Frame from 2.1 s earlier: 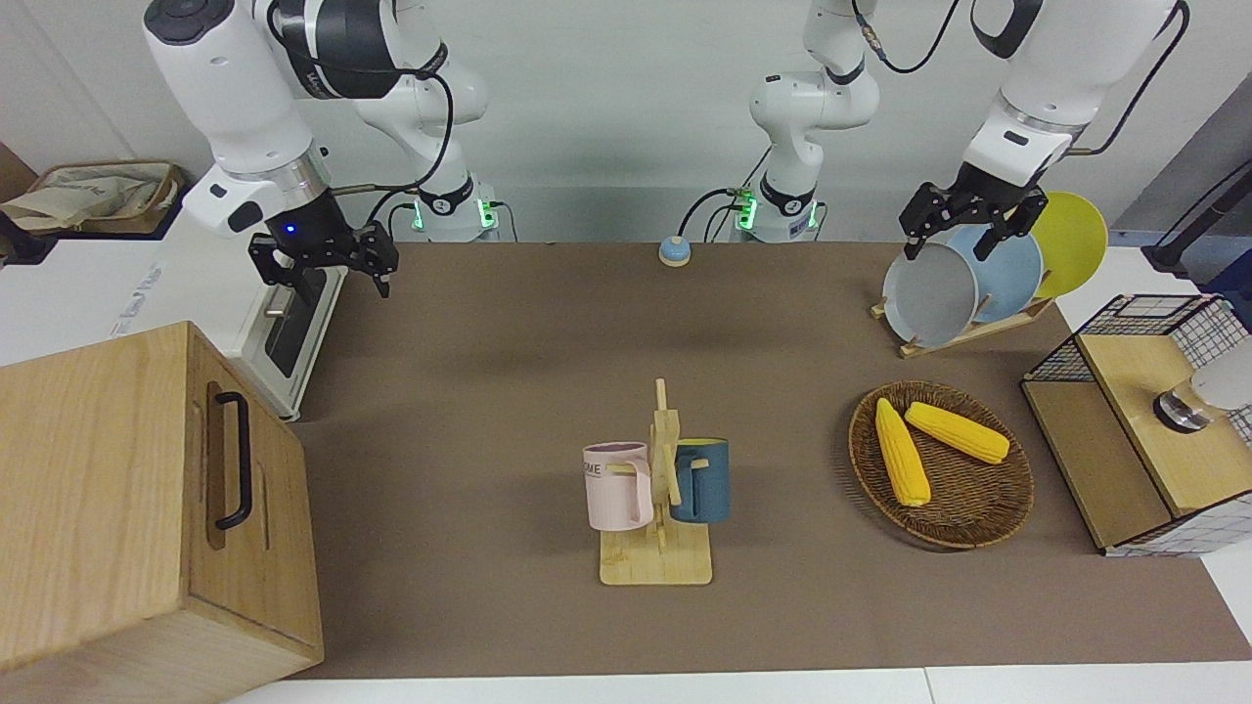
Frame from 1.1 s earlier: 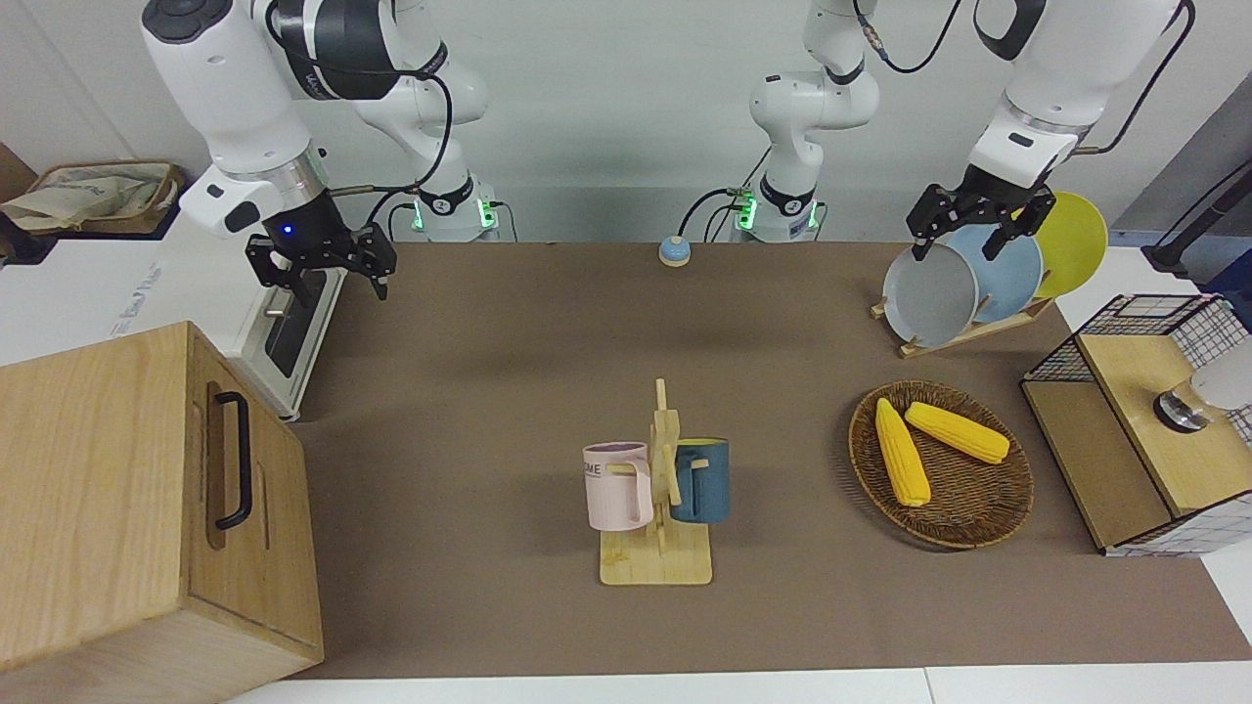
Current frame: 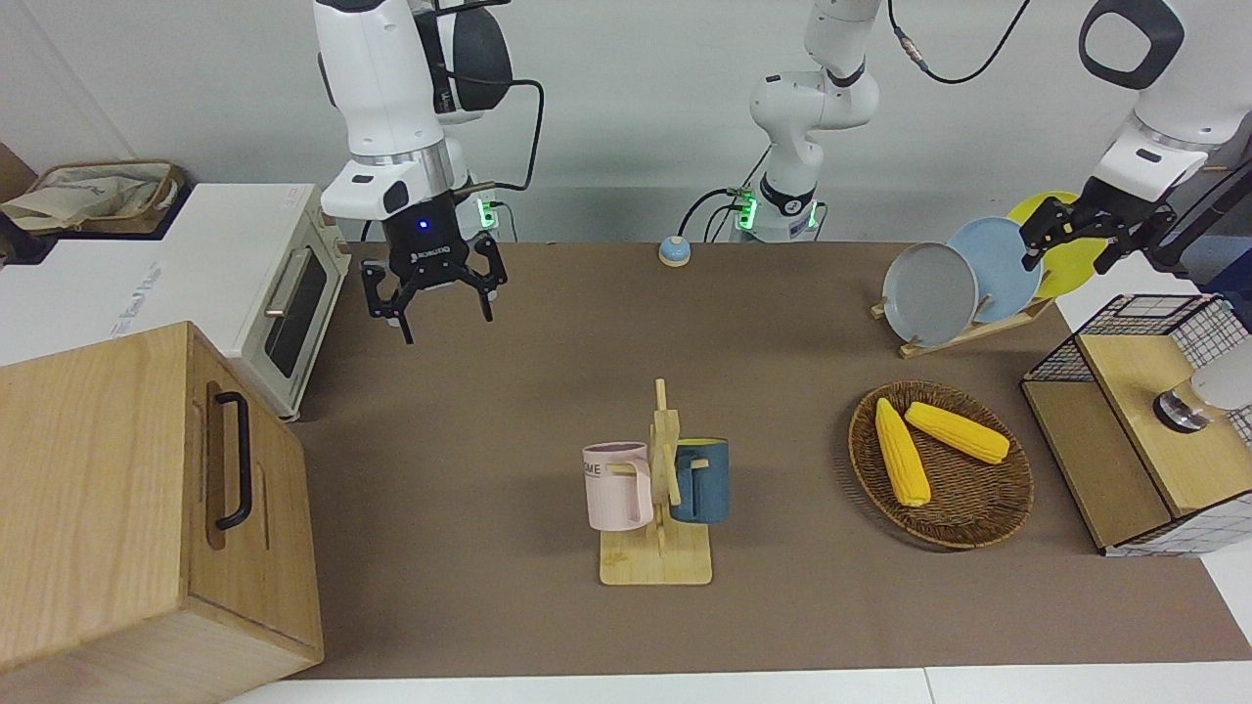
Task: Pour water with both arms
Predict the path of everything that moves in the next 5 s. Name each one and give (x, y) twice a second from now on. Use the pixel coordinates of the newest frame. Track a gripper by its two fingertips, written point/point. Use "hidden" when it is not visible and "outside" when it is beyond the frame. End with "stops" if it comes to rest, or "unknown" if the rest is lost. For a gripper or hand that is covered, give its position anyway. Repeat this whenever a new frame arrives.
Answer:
left gripper: (409, 344)/(489, 321) (457, 366)/(530, 340) (497, 380)/(561, 352) (518, 402)/(574, 372) (535, 425)/(584, 392) (552, 447)/(596, 411) (562, 465)/(604, 430) (570, 479)/(607, 446) (581, 482)/(608, 453) stops
right gripper: (1027, 270)/(1101, 272) (1082, 280)/(1157, 284) (1133, 287)/(1206, 294) (1157, 309)/(1226, 316) (1177, 335)/(1240, 341) (1192, 358)/(1248, 368) (1199, 377)/(1247, 393) (1198, 386)/(1243, 404) (1193, 390)/(1236, 408) (1195, 392)/(1229, 406) (1203, 395)/(1225, 405)

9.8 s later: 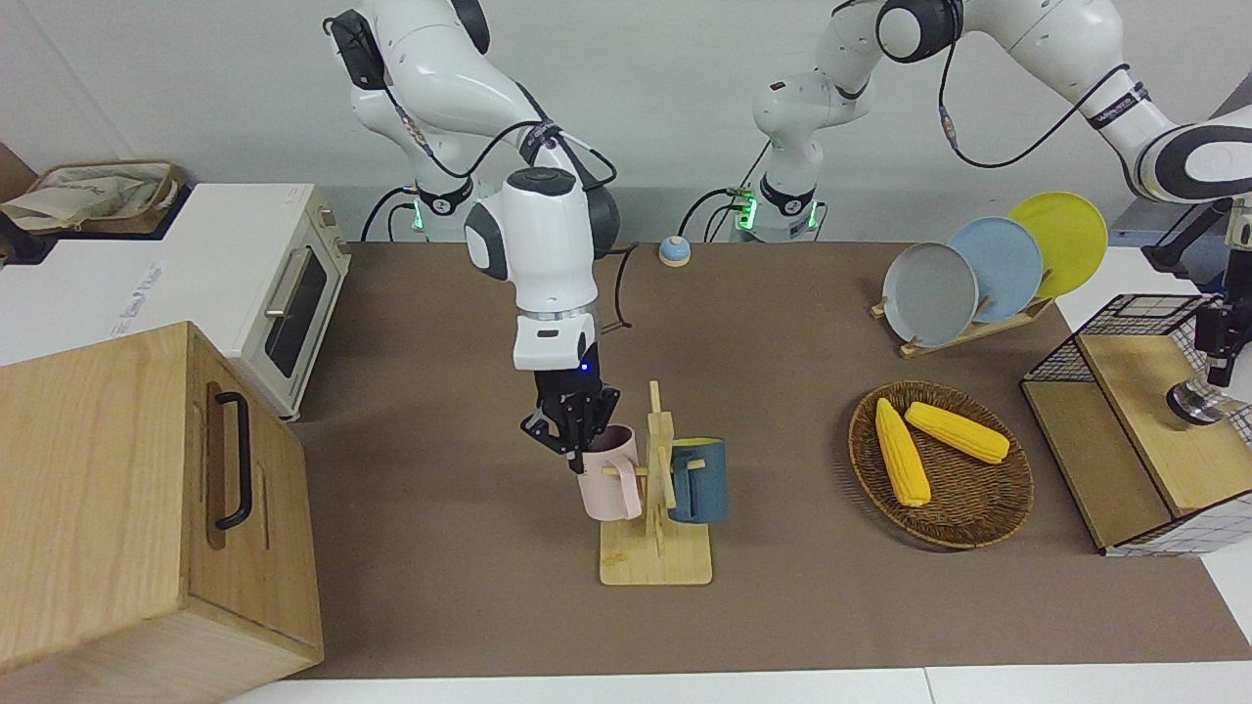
pink mug: (610, 473) (605, 470) (602, 468) (591, 466) (575, 463) (524, 459) (472, 454) (449, 406) (486, 351) (574, 312) (670, 293)
white bottle with steel neck: (1240, 377) (1246, 361) (1249, 348) (1250, 339) (1250, 334) (1238, 322) (1226, 310) (1194, 279) (1122, 253) (1044, 241) (970, 245)
left gripper: (577, 473)/(585, 458) (573, 470)/(581, 454) (570, 468)/(578, 452) (559, 465)/(567, 450) (542, 462)/(550, 446) (490, 457)/(498, 442) (438, 453)/(447, 438) (414, 406)/(424, 394) (450, 348)/(461, 337) (540, 308)/(552, 297) (640, 286)/(652, 277)
right gripper: (1217, 385)/(1240, 395) (1222, 367)/(1246, 377) (1232, 352)/(1249, 360) (1239, 342)/(1250, 350) (1242, 336)/(1250, 344) (1220, 329)/(1243, 335) (1198, 322)/(1237, 326) (1154, 297)/(1205, 299) (1079, 274)/(1135, 275) (1003, 261)/(1060, 262) (929, 264)/(985, 264)

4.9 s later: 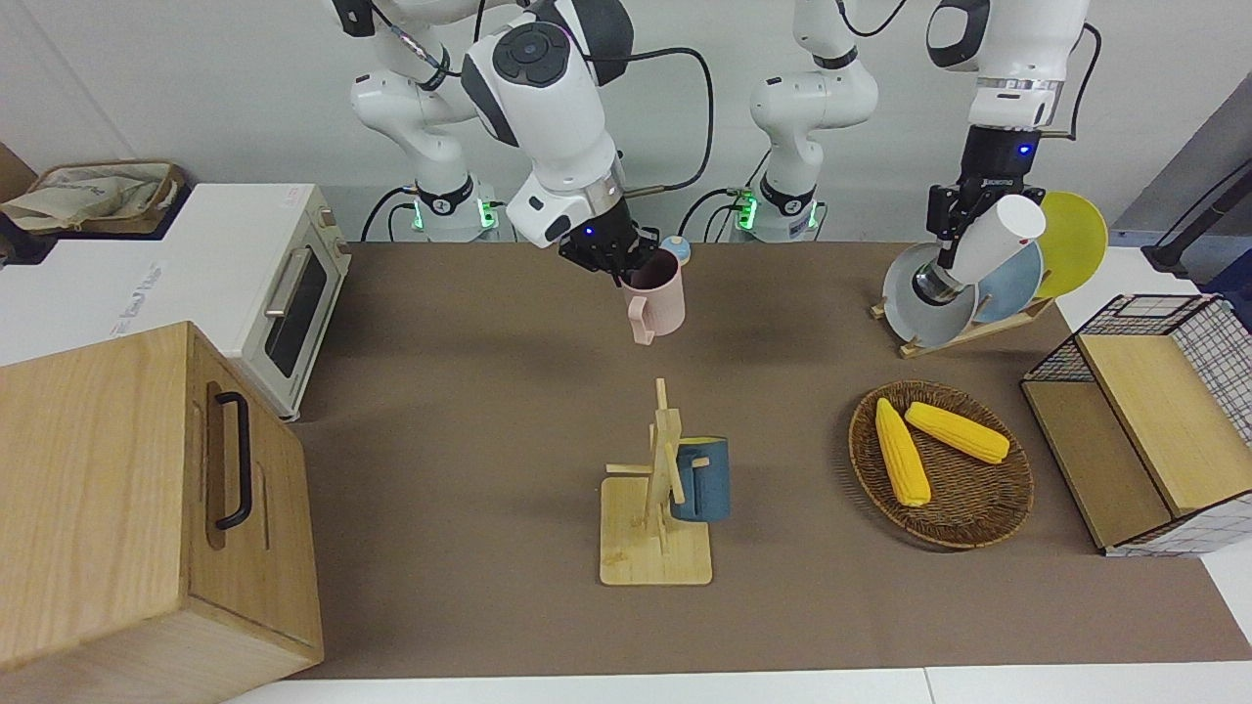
pink mug: (653, 293) (712, 293) (743, 318) (758, 340) (761, 350) (763, 358) (761, 363) (771, 365) stops
white bottle with steel neck: (986, 246) (928, 243) (911, 245) (904, 246) (901, 246) (900, 246) (900, 246) (900, 246) (891, 248) (874, 249) (852, 250)
left gripper: (622, 287)/(634, 278) (687, 285)/(699, 275) (720, 311)/(731, 301) (737, 332)/(747, 322) (743, 343)/(753, 333) (745, 351)/(755, 341) (745, 355)/(755, 346) (726, 353)/(768, 346) (713, 341)/(771, 341) (665, 340)/(730, 341) (575, 352)/(644, 346)
right gripper: (943, 266)/(1000, 266) (893, 260)/(946, 260) (877, 260)/(928, 261) (871, 260)/(921, 262) (868, 261)/(919, 262) (867, 262)/(917, 262) (867, 262)/(917, 262) (867, 262)/(917, 262) (858, 262)/(909, 262) (843, 262)/(894, 262) (823, 261)/(872, 262)

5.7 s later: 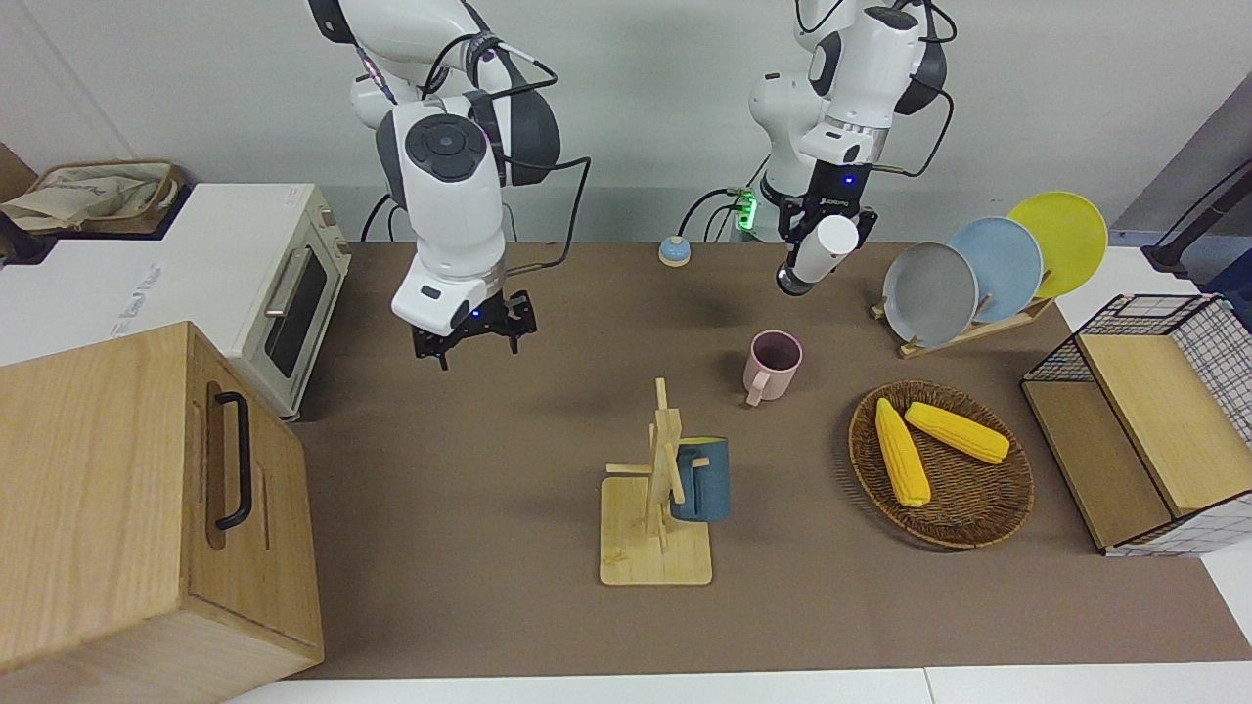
white bottle with steel neck: (820, 252) (805, 268) (791, 282) (785, 285) (785, 291) (785, 297) stops
left gripper: (444, 370)/(516, 354) (381, 334)/(456, 323) (324, 300)/(401, 293) (308, 277)/(388, 275) (309, 275)/(392, 272) stops
right gripper: (792, 260)/(839, 262) (780, 274)/(827, 276) (768, 286)/(815, 287) (761, 287)/(810, 287) (761, 292)/(809, 292) stops

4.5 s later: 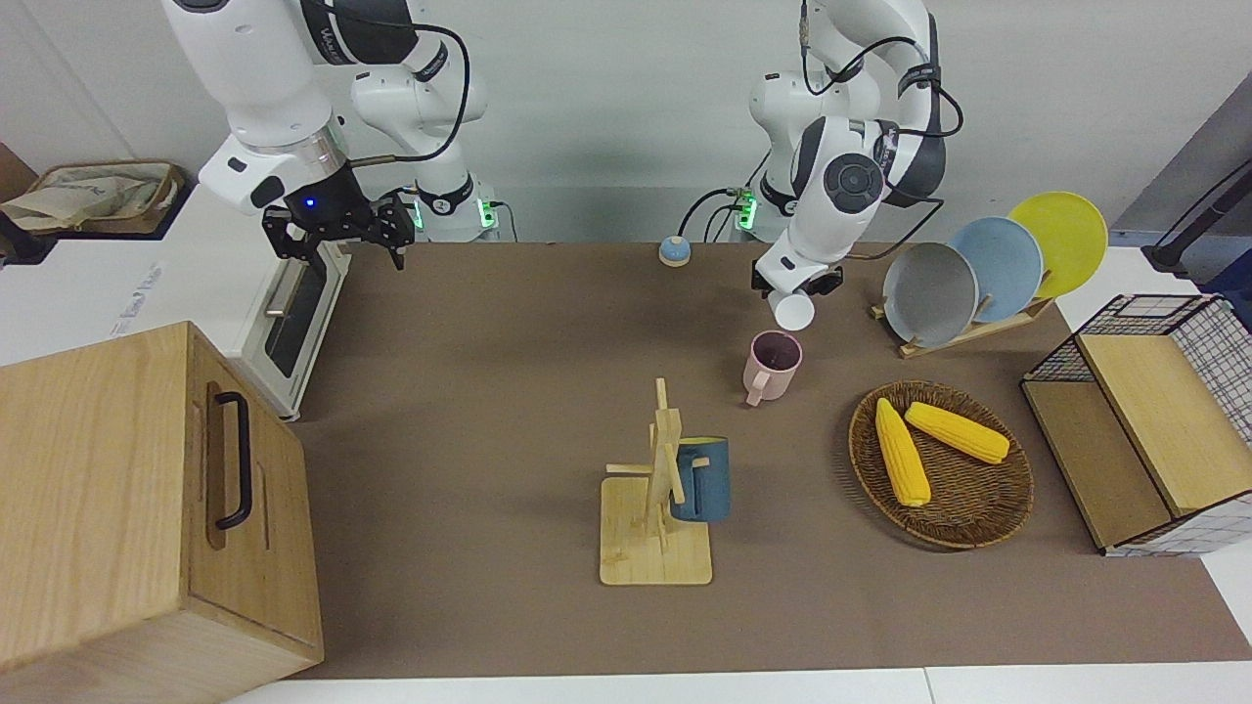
white bottle with steel neck: (790, 307) (790, 305) (791, 303) (792, 300) (793, 298) (805, 294) (847, 283) (948, 263) (1074, 245) (1170, 257) (1222, 291)
right gripper: (765, 301)/(812, 301) (765, 299)/(812, 299) (766, 297)/(813, 297) (767, 294)/(815, 295) (767, 299)/(818, 300) (778, 299)/(829, 300) (819, 292)/(868, 294) (916, 281)/(970, 281) (1034, 270)/(1092, 270) (1127, 286)/(1186, 284) (1187, 306)/(1238, 309)

